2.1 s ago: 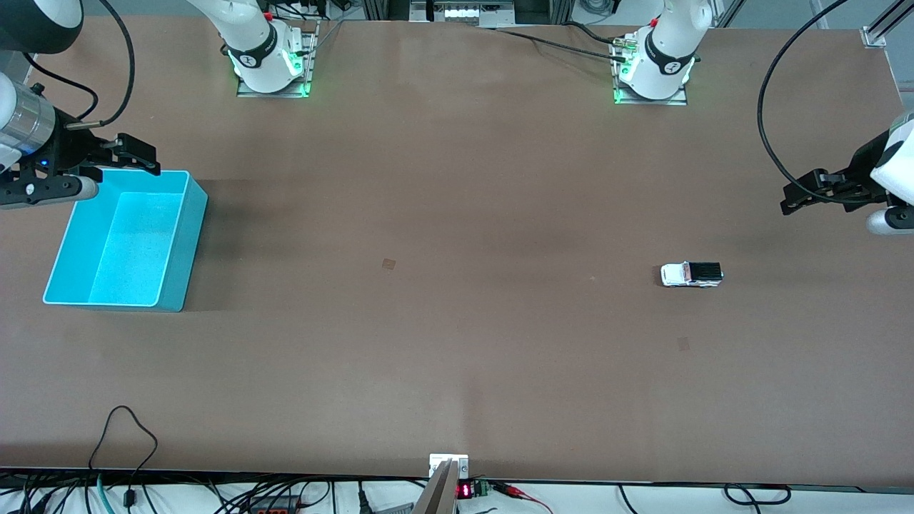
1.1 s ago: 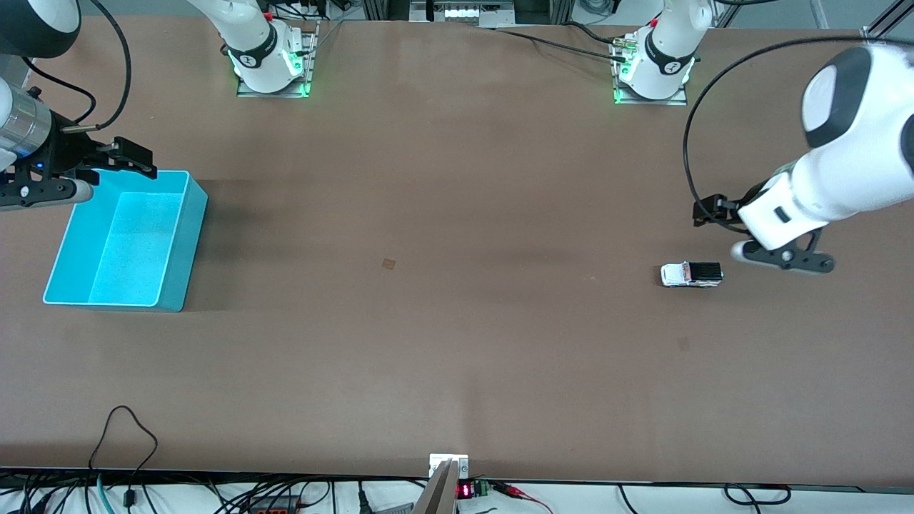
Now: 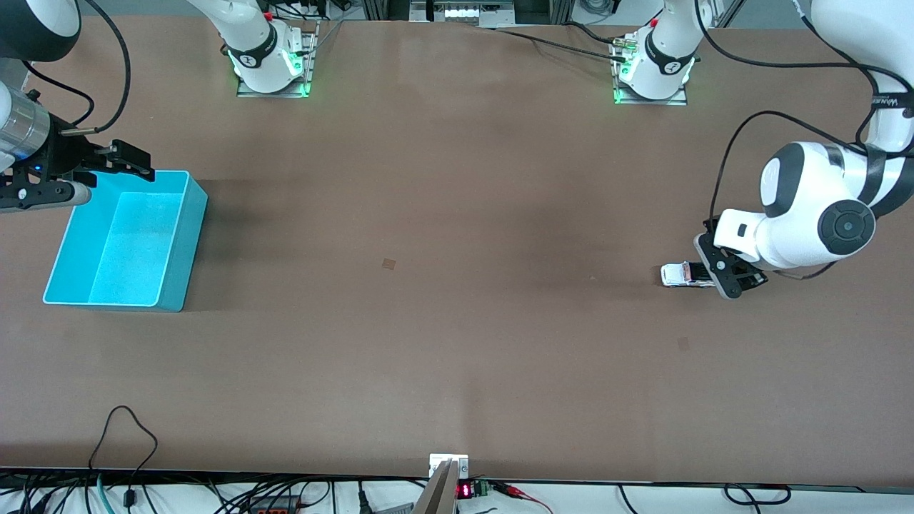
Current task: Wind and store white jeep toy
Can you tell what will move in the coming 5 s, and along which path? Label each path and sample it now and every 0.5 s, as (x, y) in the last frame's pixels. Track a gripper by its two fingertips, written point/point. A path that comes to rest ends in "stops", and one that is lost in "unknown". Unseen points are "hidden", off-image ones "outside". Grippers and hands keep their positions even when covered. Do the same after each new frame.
robot's left gripper: (706, 237)/(726, 274) (703, 248)/(713, 286) (702, 252)/(706, 289) (700, 249)/(703, 285) (699, 251)/(703, 287) (701, 253)/(705, 289) (699, 254)/(702, 290) (700, 259)/(702, 285) stops

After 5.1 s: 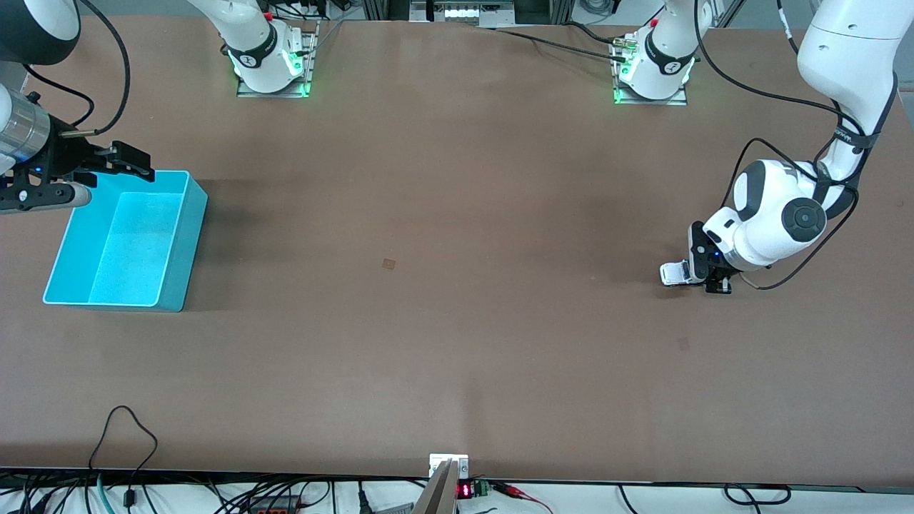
white toy jeep: (691, 273) (691, 273) (692, 272) (693, 272) (695, 272) (700, 273) (708, 273) (725, 273) (733, 273) (741, 273) (751, 271)
robot's left gripper: (699, 262)/(701, 283) (699, 262)/(701, 283) (700, 262)/(701, 283) (702, 262)/(703, 283) (703, 262)/(704, 283) (707, 262)/(708, 283) (717, 262)/(718, 283) (734, 262)/(736, 283) (741, 262)/(744, 283) (750, 262)/(752, 282) (760, 262)/(762, 282)

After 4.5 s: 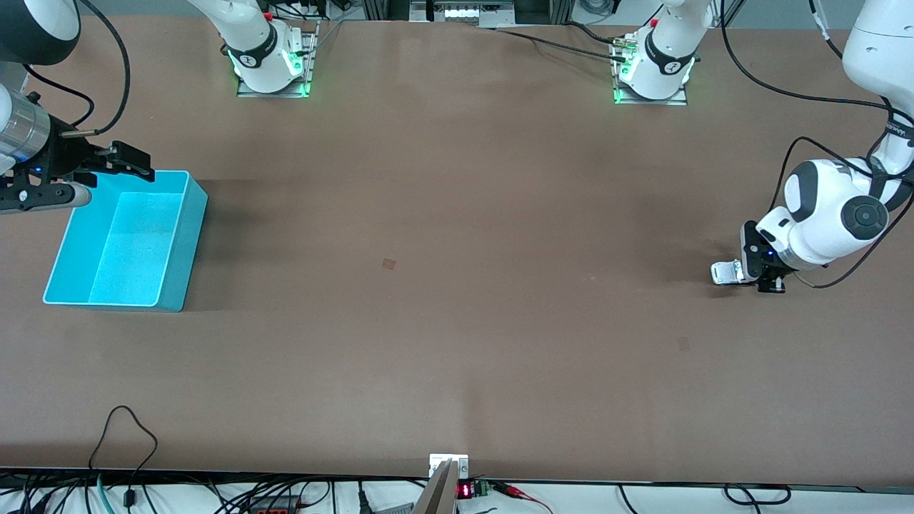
white toy jeep: (741, 273) (751, 271) (756, 271) (749, 271) (718, 271) (667, 271) (608, 270) (545, 269) (483, 268) (427, 268) (397, 268)
robot's left gripper: (750, 262)/(752, 282) (760, 262)/(762, 282) (767, 261)/(768, 283) (786, 246)/(788, 283) (777, 238)/(778, 277) (755, 241)/(755, 282) (726, 242)/(737, 283) (701, 245)/(733, 277) (718, 258)/(765, 278) (759, 263)/(811, 271) (768, 247)/(822, 249)

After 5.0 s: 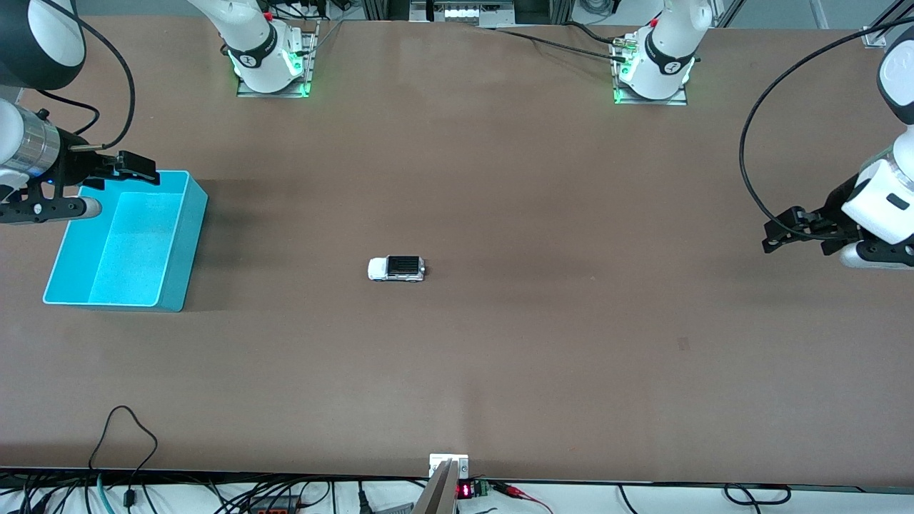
white toy jeep: (397, 268) (393, 268) (393, 268) (393, 268) (393, 268) (393, 268) (393, 268) (393, 268) (393, 268) (393, 268) (379, 272)
robot's left gripper: (768, 247)/(822, 249) (762, 241)/(816, 243) (773, 222)/(828, 223) (782, 221)/(838, 221) stops
robot's right gripper: (105, 184)/(155, 180) (108, 183)/(157, 178) (118, 181)/(167, 175) (172, 202)/(217, 189) (234, 228)/(270, 201) (318, 237)/(334, 203) (356, 261)/(363, 226) (378, 280)/(383, 245) (388, 280)/(391, 245) (390, 280)/(392, 246) (397, 278)/(398, 260)

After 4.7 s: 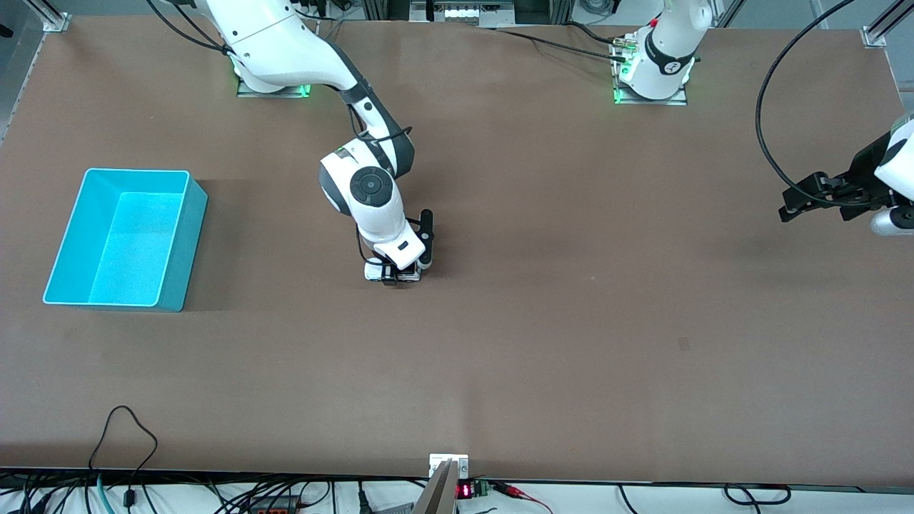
white toy jeep: (393, 268) (368, 274) (344, 280) (248, 260) (159, 242) (122, 240) (136, 243) (146, 244) stops
robot's right gripper: (393, 279)/(395, 254) (396, 279)/(398, 261) (335, 287)/(342, 266) (219, 262)/(237, 244) (147, 239)/(170, 229) (106, 239)/(130, 235) (125, 242)/(148, 241) (132, 244)/(154, 243) (130, 243)/(155, 242) (120, 243)/(160, 241) (104, 243)/(147, 242)

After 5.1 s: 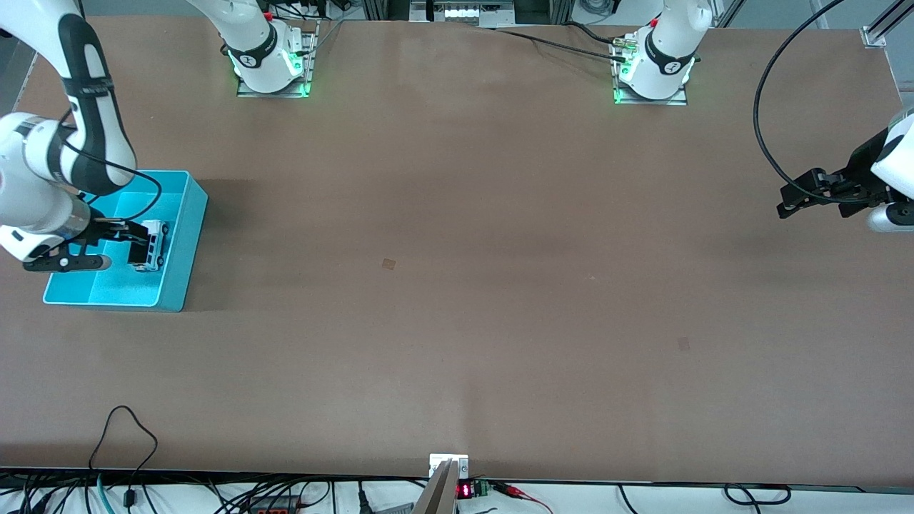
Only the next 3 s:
robot's right gripper: (97, 241)/(141, 240) (52, 241)/(104, 239) (43, 202)/(101, 197) (52, 177)/(110, 172) stops

